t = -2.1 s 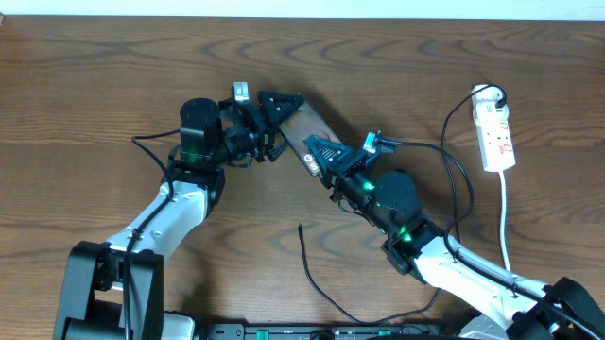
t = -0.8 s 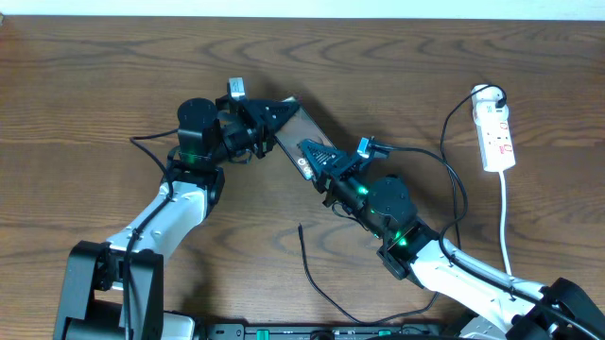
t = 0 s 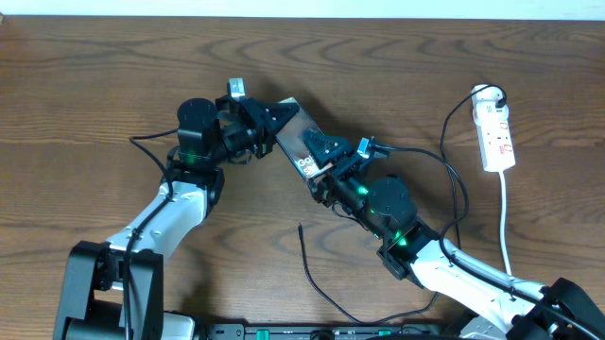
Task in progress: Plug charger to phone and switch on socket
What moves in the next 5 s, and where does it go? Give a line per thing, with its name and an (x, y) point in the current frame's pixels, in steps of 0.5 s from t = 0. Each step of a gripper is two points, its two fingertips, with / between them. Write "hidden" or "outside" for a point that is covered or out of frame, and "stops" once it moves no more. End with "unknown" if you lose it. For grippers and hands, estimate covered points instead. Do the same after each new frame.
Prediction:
Galaxy smartphone: (302, 138) (260, 131) (210, 142) (200, 150) stops
robot's left gripper: (295, 108)/(295, 106) (242, 100)/(242, 99) (193, 107)/(193, 106) (197, 113)/(197, 113) stops
robot's right gripper: (306, 132)/(301, 159) (309, 126)/(309, 149) (306, 140)/(327, 157) (302, 200)/(342, 204) (280, 237)/(323, 235) (291, 251)/(328, 252) (289, 245)/(323, 244) (298, 242)/(320, 240) (298, 242)/(318, 241) (301, 242)/(314, 241) (302, 239)/(307, 239)

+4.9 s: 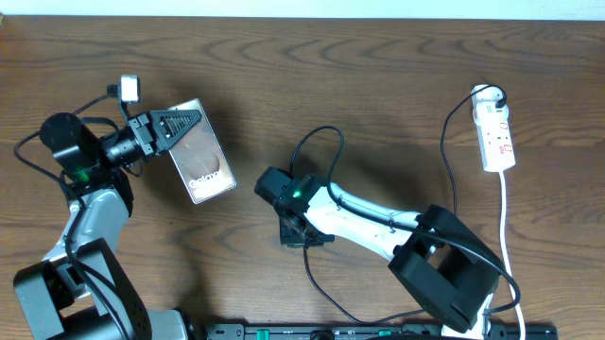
Galaxy smartphone: (200, 151) (200, 151) (194, 151) (183, 150) (180, 149) (179, 143) (183, 135) (192, 133) stops
black charger cable: (447, 274) (445, 273) (435, 269) (419, 261) (414, 253) (410, 248) (407, 248) (404, 246) (403, 243) stops
robot's left gripper: (198, 114)/(198, 114) (198, 114)/(198, 114) (193, 114)/(193, 114) (176, 113)/(176, 113) (175, 112)/(175, 112) (170, 104)/(170, 104) (182, 96)/(182, 96) stops
robot's right gripper: (301, 239)/(309, 239) (303, 241)/(303, 241) (275, 235)/(275, 235) (253, 220)/(253, 220) (245, 213)/(245, 213) (243, 212)/(243, 212) (235, 201)/(235, 201) (233, 198)/(233, 198) (232, 197)/(232, 197) (230, 194)/(230, 194) (226, 195)/(226, 195)

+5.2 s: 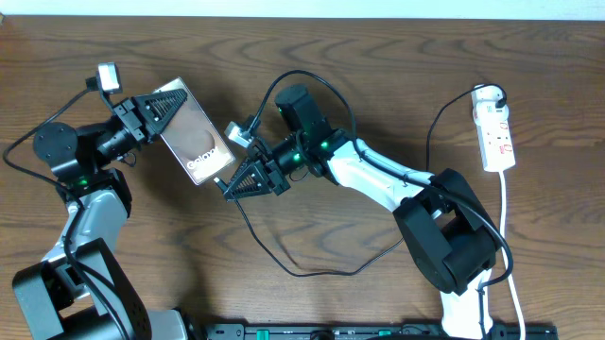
Galaxy smartphone: (192, 131) (191, 129) (179, 127) (181, 130) (181, 131) (181, 131) (183, 130) stops
robot's left gripper: (183, 93)/(183, 93) (181, 91)/(181, 91) (169, 91)/(169, 91) (171, 93)/(171, 93) (172, 94)/(172, 94) (172, 94)/(172, 94) (172, 94)/(172, 93) stops

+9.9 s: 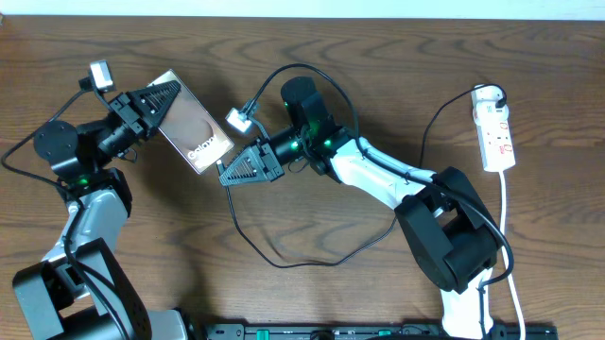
Galaxy smartphone: (188, 122) (191, 128) (194, 131) (194, 134) (193, 132) (182, 129) (168, 137) (164, 140) stops
black charger cable: (390, 229) (390, 230) (391, 231) (393, 233) (394, 233) (402, 241) (421, 261) (434, 268) stops
robot's left gripper: (178, 86)/(177, 85) (184, 93)/(184, 93) (186, 97)/(186, 97) (182, 103)/(182, 103) (179, 100)/(179, 100) (151, 94)/(151, 93) (144, 106)/(144, 105) stops
robot's right gripper: (222, 179)/(222, 179) (223, 181)/(223, 181) (224, 184)/(224, 184) (230, 183)/(230, 183) (230, 181)/(230, 181) (230, 181)/(230, 181) (272, 191)/(272, 191) (333, 187)/(334, 187) (312, 192)/(355, 192) (310, 195)/(342, 198) (326, 199)/(326, 199)

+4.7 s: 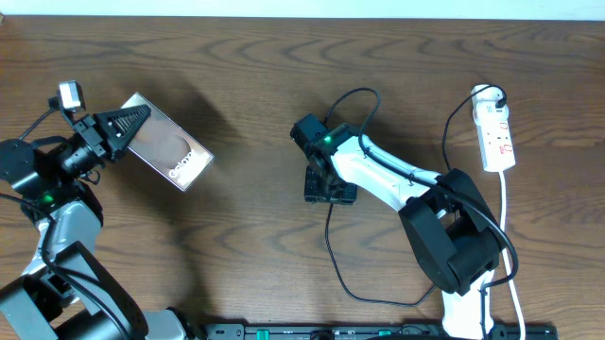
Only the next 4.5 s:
Galaxy smartphone: (164, 141) (164, 141) (164, 141) (164, 142) (164, 143) (171, 144) (176, 144) stops
black charger cable: (441, 268) (438, 267) (423, 261) (408, 254) (403, 249) (401, 247) stops
robot's left gripper: (147, 109)/(147, 109) (147, 109)/(147, 109) (147, 110)/(147, 109) (147, 110)/(147, 109) (148, 111)/(148, 110) (150, 112)/(150, 112) (162, 111)/(162, 111) stops
robot's right gripper: (317, 198)/(338, 200) (319, 193)/(319, 193) (243, 206)/(243, 206) (233, 215)/(233, 215) (226, 201)/(226, 201) (223, 200)/(223, 200) (222, 198)/(222, 198) stops

